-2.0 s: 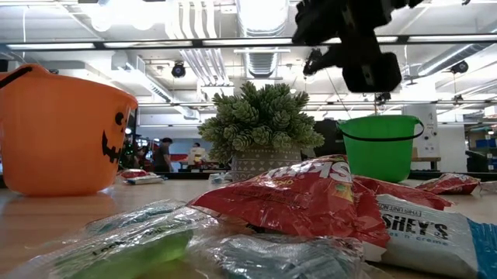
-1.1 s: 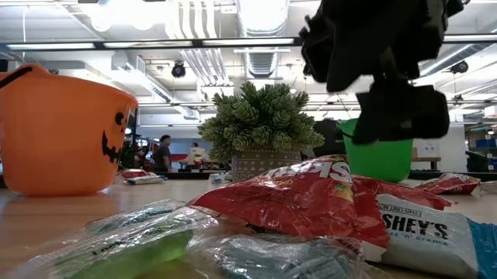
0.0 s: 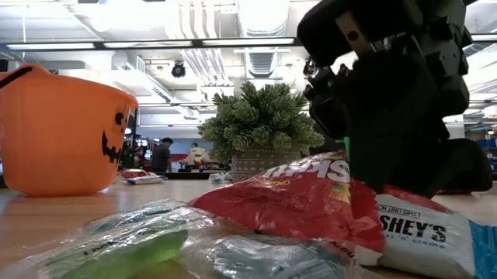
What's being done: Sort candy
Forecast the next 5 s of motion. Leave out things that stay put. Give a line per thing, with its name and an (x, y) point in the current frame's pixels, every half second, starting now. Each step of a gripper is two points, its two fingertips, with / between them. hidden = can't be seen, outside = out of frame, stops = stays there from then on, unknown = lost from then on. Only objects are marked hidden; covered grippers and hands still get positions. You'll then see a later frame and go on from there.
small red candy packet: (396, 202) (402, 172) (340, 17) (245, 1) hidden hidden hidden hidden hidden hidden hidden
robot's right gripper: (369, 124)/(396, 163) (393, 94)/(394, 96) outside outside outside outside outside outside outside outside (243, 29)/(252, 35)

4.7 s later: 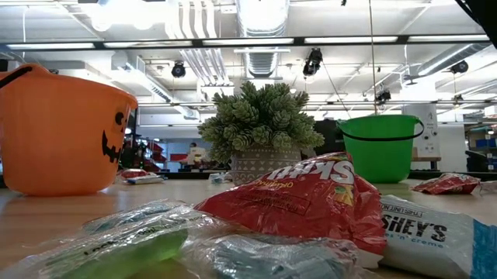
small red candy packet: hidden (99, 5) (92, 27) (90, 42) (91, 39) (87, 50) (84, 60) (81, 68) hidden hidden hidden
robot's left gripper: outside outside (90, 35)/(90, 35) (91, 40)/(91, 40) (87, 31)/(88, 30) (84, 37)/(84, 36) (85, 33)/(85, 33) (76, 49)/(79, 39) (80, 56)/(81, 42) (88, 55)/(83, 42) (99, 39)/(93, 25)
robot's right gripper: outside (272, 54)/(279, 57) (303, 75)/(308, 75) (333, 83)/(338, 82) (346, 86)/(351, 84) (354, 88)/(359, 86) (348, 85)/(354, 84) (347, 85)/(355, 83) (346, 71)/(354, 72) (344, 39)/(353, 44) (324, 1)/(332, 12)

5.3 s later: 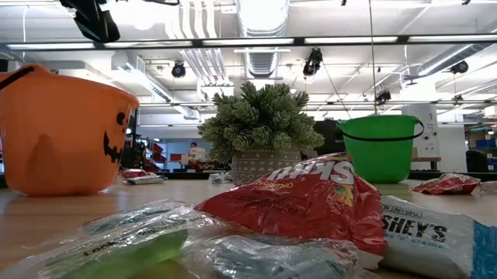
robot's left gripper: (99, 38)/(92, 24) (102, 45)/(95, 32) (97, 36)/(87, 20) (95, 33)/(84, 17) (93, 31)/(83, 14) (93, 31)/(85, 14) (92, 29)/(83, 13) (90, 29)/(80, 13) (89, 29)/(77, 12) (85, 26)/(73, 9) (84, 25)/(72, 8)
robot's right gripper: outside outside outside outside outside outside outside outside (183, 2)/(228, 30) (211, 39)/(262, 59) (206, 84)/(254, 102)

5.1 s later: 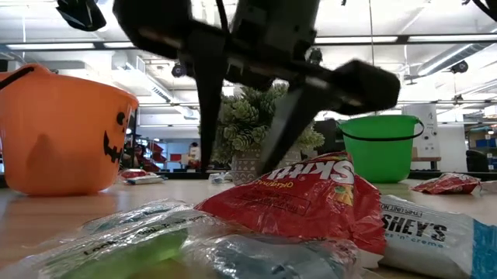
red Skittles Original packet: (304, 201) (305, 202) (308, 204) (307, 199) (306, 182) (304, 203) stops
orange gummy in clear wrapper: hidden hidden (234, 221) (232, 205) (233, 149) (255, 153) (255, 151) (241, 131) (218, 98) (231, 83) (143, 44)
teal gummy in clear wrapper: (134, 219) (134, 218) (138, 215) (161, 208) (182, 194) (198, 196) (197, 196) (188, 189) (172, 176) (105, 212) (101, 220)
robot's right gripper: (204, 94)/(253, 112) (193, 118)/(247, 139) (230, 145)/(266, 156) (246, 133)/(248, 134) (242, 83)/(244, 83) (260, 89)/(261, 90) (259, 88)/(260, 88) (257, 85)/(262, 88) (233, 35)/(235, 37) (233, 21)/(236, 23) outside

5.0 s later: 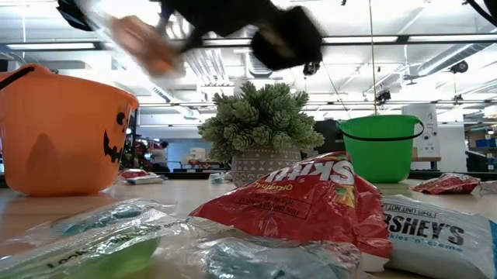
robot's left gripper: (84, 24)/(72, 8) (84, 24)/(72, 8) (105, 15)/outside (102, 11)/outside outside outside outside outside outside (98, 4)/outside (135, 21)/(133, 12)
robot's right gripper: outside outside outside outside outside outside outside outside outside outside (278, 31)/(281, 33)

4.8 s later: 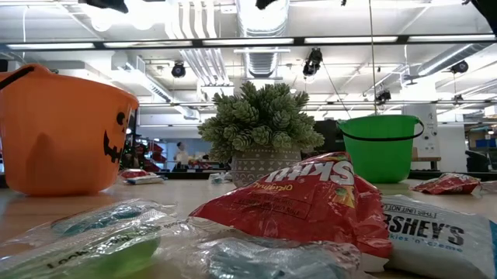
robot's left gripper: (126, 14)/(122, 4) (132, 22)/(132, 15) (119, 20)/(121, 16) (109, 23)/(111, 20) (102, 42)/(105, 41) (111, 71)/(112, 71) (121, 51)/(123, 50) stops
robot's right gripper: (262, 5)/(265, 9) (287, 47)/(290, 48) (287, 87)/(293, 89) (278, 113)/(287, 118) (271, 117)/(279, 124) (280, 131)/(289, 138) (276, 146)/(284, 152) (275, 159)/(282, 164) (273, 169)/(280, 175) (278, 180)/(281, 182) (289, 164)/(289, 164)

